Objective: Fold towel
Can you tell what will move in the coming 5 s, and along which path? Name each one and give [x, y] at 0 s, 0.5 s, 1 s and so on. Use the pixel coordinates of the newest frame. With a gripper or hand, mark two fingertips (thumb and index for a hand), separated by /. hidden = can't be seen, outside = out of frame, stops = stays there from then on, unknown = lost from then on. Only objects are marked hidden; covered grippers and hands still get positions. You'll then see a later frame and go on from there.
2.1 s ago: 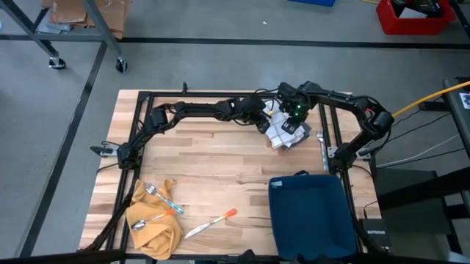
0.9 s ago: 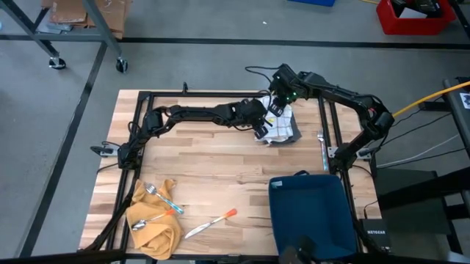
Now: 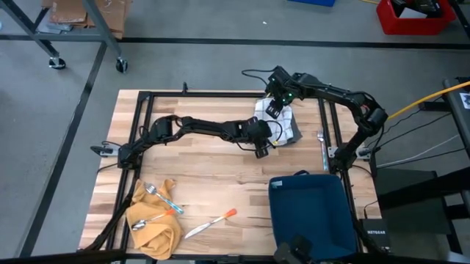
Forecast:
white checked towel: [273, 122] [275, 129] stops
robot's left gripper: [266, 137]/[267, 141] [268, 145]/[268, 149] [268, 117]/[269, 122] [269, 124]/[270, 130] [259, 129]/[259, 135] [230, 139]/[232, 145] [197, 160]/[201, 164] [193, 173]/[196, 178] [183, 146]/[184, 149] [149, 127]/[150, 129] [156, 162]/[158, 165]
robot's right gripper: [272, 107]/[275, 103] [274, 107]/[276, 103] [288, 114]/[291, 110] [272, 107]/[275, 103] [260, 111]/[262, 108] [240, 118]/[241, 115] [236, 136]/[236, 131] [237, 140]/[237, 135] [242, 143]/[242, 138] [243, 144]/[243, 139] [230, 137]/[232, 133]

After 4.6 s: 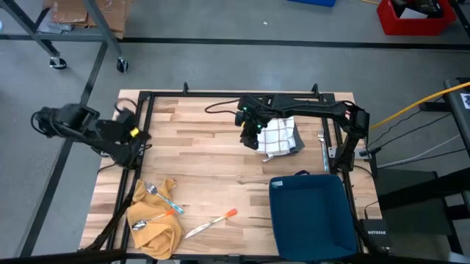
orange towel: [154, 219] [154, 219] [155, 218] [157, 217] [159, 215] [172, 200] [184, 181] [187, 173] stops
fork with turquoise handle: [164, 199] [164, 199] [166, 197] [169, 195] [173, 193] [181, 182] [184, 170] [173, 169] [165, 172] stops
spoon with orange handle: [153, 219] [153, 219] [154, 217] [157, 213] [159, 209] [168, 192] [169, 176] [160, 171] stops
robot's left gripper: [152, 135]/[153, 136] [156, 162]/[159, 167] [163, 174]/[167, 181] [165, 184]/[169, 191] [176, 180]/[176, 180] [191, 168]/[191, 168] [192, 153]/[192, 153] [192, 143]/[192, 143] [192, 137]/[192, 137] [191, 144]/[191, 144] [197, 155]/[197, 155]
robot's right gripper: [241, 142]/[241, 138] [230, 138]/[232, 134] [229, 166]/[230, 161] [233, 190]/[232, 184] [230, 193]/[229, 186] [228, 193]/[227, 186] [228, 193]/[227, 186] [228, 193]/[227, 186] [221, 191]/[220, 185] [206, 158]/[208, 150] [204, 153]/[206, 145]

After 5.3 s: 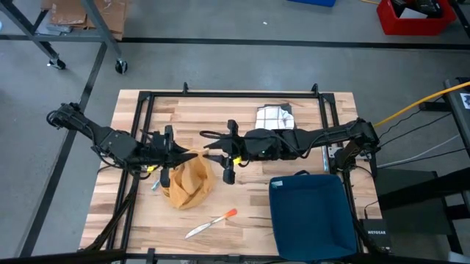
orange towel: [188, 178] [188, 180] [190, 180] [197, 169] [215, 152] [222, 157] [224, 165] [224, 168] [224, 169] [222, 162] [213, 141]
fork with turquoise handle: [165, 172] [166, 173] [166, 173] [173, 173] [195, 175] [201, 177] hidden hidden hidden hidden [204, 177]
robot's left gripper: [198, 154]/[198, 154] [202, 157]/[202, 157] [201, 156]/[201, 156] [198, 130]/[199, 134] [199, 118]/[202, 130] [212, 137]/[214, 149] [216, 137]/[219, 148] [222, 146]/[224, 156] [227, 152]/[228, 160] [219, 152]/[219, 153] [182, 116]/[182, 116]
robot's right gripper: [203, 157]/[204, 149] [197, 158]/[198, 151] [198, 156]/[198, 154] [212, 137]/[212, 137] [229, 115]/[229, 115] [230, 121]/[230, 121] [234, 146]/[234, 146] [235, 148]/[235, 148] [235, 149]/[235, 149] [236, 140]/[236, 140] [237, 114]/[237, 114]

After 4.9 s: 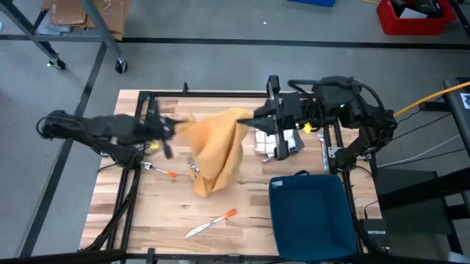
orange towel: [217, 148] [200, 114] [203, 96] [193, 86] [187, 77] [181, 68] [187, 60] [186, 61] [189, 61] [201, 53] [197, 48]
fork with turquoise handle: [203, 177] [207, 180] [217, 177] [216, 175] [212, 173] [209, 170] stops
hand on the right: outside outside outside outside outside outside [295, 254]/[309, 249] [292, 238]/[304, 227] [295, 219]/[308, 207] [300, 216]/[322, 199] [297, 221]/[309, 207]
robot's left gripper: [192, 124]/[193, 124] [136, 79]/[136, 79] [119, 65]/[119, 65] [96, 51]/[96, 51] [78, 40]/[78, 40] [87, 29]/[87, 29] [102, 20]/[102, 20] [96, 9]/[96, 9] outside outside outside
robot's right gripper: [237, 120]/[237, 120] [245, 63]/[245, 62] [249, 31]/[249, 31] [253, 6]/[253, 6] outside outside outside outside outside outside outside

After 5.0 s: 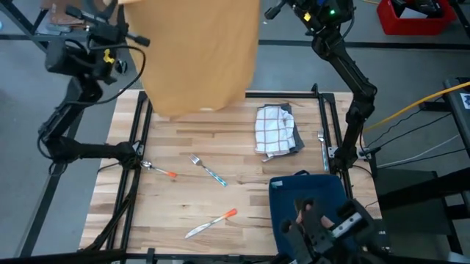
orange towel: [197, 48] [196, 62] [197, 76] [198, 91] [199, 106] [204, 111] [210, 117] [211, 127] [210, 132] stops
robot's left gripper: outside [108, 20]/[108, 20] [140, 56]/[140, 56] [149, 75]/[149, 75] [142, 78]/[142, 78] [144, 85]/[144, 85] [155, 101]/[155, 101] [166, 126]/[166, 126] [165, 147]/[165, 147] [169, 157]/[169, 157] [168, 144]/[168, 144]
robot's right gripper: outside outside [260, 34]/[260, 34] [253, 59]/[253, 59] [244, 51]/[244, 50] [242, 51]/[242, 51] [245, 68]/[245, 68] [246, 94]/[246, 94] [251, 117]/[251, 117] [256, 136]/[256, 136] [253, 124]/[253, 124]

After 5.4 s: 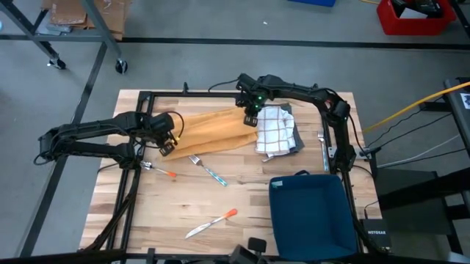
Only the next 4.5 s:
orange towel: [209, 133] [209, 133] [209, 133] [209, 133] [209, 133] [208, 135] [206, 140] [203, 145] stops
fork with turquoise handle: [209, 170] [209, 170] [209, 170] [209, 170] [209, 170] [211, 173] [216, 179] [221, 183] stops
robot's left gripper: [166, 138]/[166, 138] [160, 127]/[164, 130] [170, 128]/[173, 132] [171, 129]/[174, 132] [166, 138]/[169, 139] [169, 156]/[169, 157] [179, 176]/[179, 177] [194, 184]/[194, 184] [196, 153]/[197, 154] [176, 148]/[177, 149]
robot's right gripper: [248, 115]/[248, 115] [251, 116]/[251, 115] [249, 114]/[250, 110] [243, 107]/[245, 103] [242, 127]/[244, 123] [241, 128]/[242, 124] [239, 127]/[241, 123] [232, 128]/[234, 125] [217, 133]/[219, 130] [222, 138]/[225, 135]

